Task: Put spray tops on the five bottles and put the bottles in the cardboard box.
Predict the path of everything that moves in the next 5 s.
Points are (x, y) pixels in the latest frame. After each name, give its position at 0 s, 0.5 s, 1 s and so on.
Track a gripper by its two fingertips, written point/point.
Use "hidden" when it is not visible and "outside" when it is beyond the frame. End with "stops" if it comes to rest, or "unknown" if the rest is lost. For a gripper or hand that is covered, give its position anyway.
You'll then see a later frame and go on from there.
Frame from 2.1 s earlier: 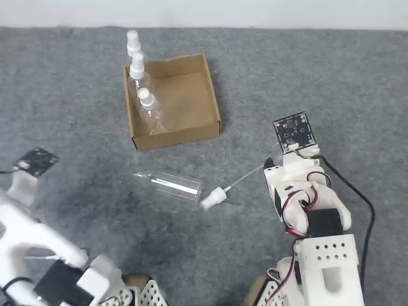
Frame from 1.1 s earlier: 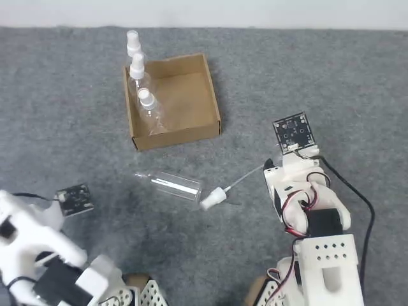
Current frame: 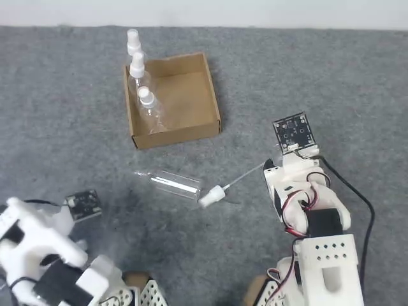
white spray top with dip tube: (59, 254) (57, 246) (55, 240) (46, 226) (41, 207) (39, 193) (35, 184) (31, 174) (52, 160) (87, 151) (115, 147)
left gripper: (71, 252)/(68, 243) (75, 241)/(70, 231) (74, 235)/(69, 225) (62, 215)/(55, 207) (50, 188)/(40, 184) (40, 170)/(29, 170) (32, 160)/(21, 162) (23, 150)/(13, 155) (44, 131)/(33, 138) (78, 118)/(67, 126) (107, 113)/(93, 124)

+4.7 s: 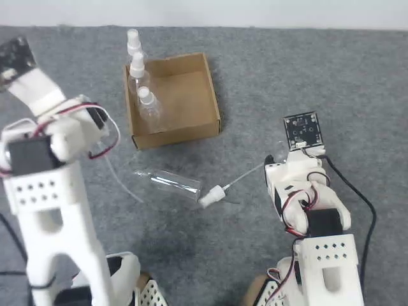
white spray top with dip tube: (104, 147) (122, 146) (124, 145) (123, 141) (131, 142) (129, 139) (124, 135) (126, 136) (141, 142) (149, 145) (151, 146)
clear plastic bottle: (285, 169) (284, 170) (274, 171) (254, 178) (247, 182) (247, 180) (245, 175) (232, 185) (226, 191) (223, 194) (222, 194)
left gripper: (94, 113)/(84, 121) (115, 113)/(99, 126) (115, 112)/(99, 124) (113, 107)/(96, 122) (119, 110)/(102, 124) (116, 110)/(100, 126) (107, 106)/(92, 125) (109, 108)/(95, 127) (128, 113)/(113, 128) (137, 115)/(121, 129) (140, 115)/(124, 129)
right gripper: (270, 155)/(296, 153) (269, 156)/(296, 154) (257, 159)/(283, 154) (235, 168)/(260, 159) (227, 175)/(252, 163) (228, 173)/(252, 161) (226, 170)/(252, 156) (213, 185)/(237, 164) (207, 191)/(229, 168) (203, 194)/(225, 170) (202, 195)/(223, 171)

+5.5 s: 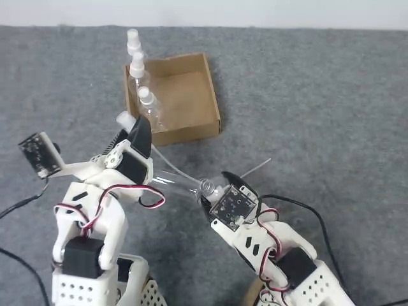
white spray top with dip tube: (153, 147) (160, 151) (168, 156) (175, 160) (178, 162) (180, 164) (184, 168) (199, 179) (209, 187) (217, 184) (221, 189)
clear plastic bottle: (221, 195) (221, 195) (221, 195) (220, 196) (220, 196) (220, 196) (220, 196) (220, 196) (221, 196) (227, 190) (227, 194)
left gripper: (143, 115)/(126, 129) (151, 119)/(135, 132) (160, 123)/(143, 135) (170, 128)/(154, 139) (173, 131)/(157, 142) (175, 133)/(159, 143) (180, 138)/(163, 147) (198, 152)/(180, 157) (210, 161)/(191, 165) (232, 170)/(188, 169) (212, 147)/(166, 156)
right gripper: (201, 196)/(222, 172) (201, 196)/(222, 172) (201, 196)/(222, 172) (201, 197)/(221, 174) (201, 198)/(221, 174) (200, 198)/(222, 174) (200, 198)/(222, 175) (201, 198)/(221, 175) (201, 198)/(221, 173) (205, 189)/(229, 168) (205, 188)/(228, 168)

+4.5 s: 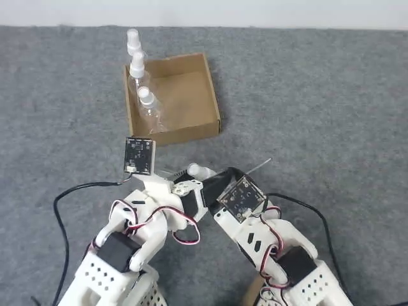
white spray top with dip tube: (217, 184) (221, 189) (217, 182) (215, 172) (221, 174) (227, 171) (227, 171) (227, 171) (227, 171) (227, 171) (233, 172)
clear plastic bottle: (227, 190) (227, 194) (226, 188) (222, 180) (224, 179) (229, 175) (229, 175) (229, 175) (229, 175) (229, 175) (235, 175)
left gripper: (232, 170)/(188, 169) (212, 147)/(166, 156) (189, 133)/(146, 150) (180, 124)/(139, 145) (212, 147)/(168, 156) (212, 149)/(168, 157) (191, 131)/(145, 145) (153, 126)/(106, 146) (135, 140)/(88, 165) (138, 152)/(94, 175) (138, 152)/(94, 175)
right gripper: (205, 189)/(229, 168) (205, 188)/(228, 168) (203, 183)/(226, 162) (201, 174)/(226, 158) (201, 173)/(227, 157) (209, 168)/(235, 154) (210, 169)/(235, 155) (210, 169)/(235, 155) (210, 170)/(236, 156) (210, 170)/(236, 156) (216, 169)/(242, 156)

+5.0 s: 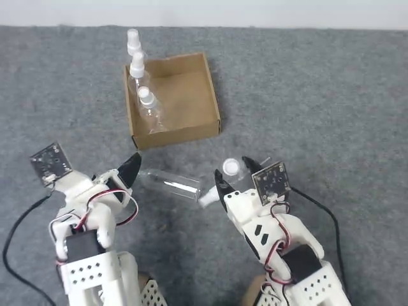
white spray top with dip tube: (233, 172) (235, 162) (237, 150) (230, 134) (215, 116) (203, 102) (191, 88) (183, 79) (175, 71) (173, 62) (170, 62)
clear plastic bottle: (235, 175) (235, 164) (236, 150) (230, 136) (218, 121) (205, 109) (195, 97) (186, 88) (179, 80) (176, 71) (174, 72)
right gripper: (216, 169)/(242, 156) (215, 159)/(244, 145) (216, 148)/(246, 133) (209, 132)/(239, 118) (196, 115)/(225, 101) (187, 105)/(214, 94) (178, 94)/(204, 84) (171, 87)/(196, 77) (166, 80)/(189, 70) (163, 73)/(187, 63) (161, 68)/(184, 61)

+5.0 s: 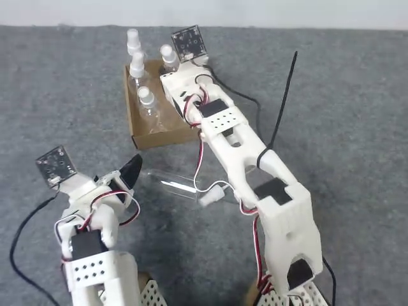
white spray top with dip tube: (170, 62) (182, 62) (184, 60) (184, 59) (189, 53) (188, 57) (189, 57) (189, 57) (190, 57) (190, 57) hidden
clear plastic bottle: (174, 72) (185, 71) (187, 69) (187, 69) (189, 66) (187, 68) (189, 68) (189, 68) (190, 68) (191, 68) hidden
right gripper: (161, 68)/(184, 61) (171, 65)/(194, 60) (172, 62)/(197, 59) (171, 62)/(197, 59) (177, 66)/(201, 62) (177, 72)/(203, 66) (178, 71)/(206, 66) (183, 75)/(210, 70) (187, 79)/(215, 74) (189, 89)/(216, 82) (182, 118)/(208, 106)

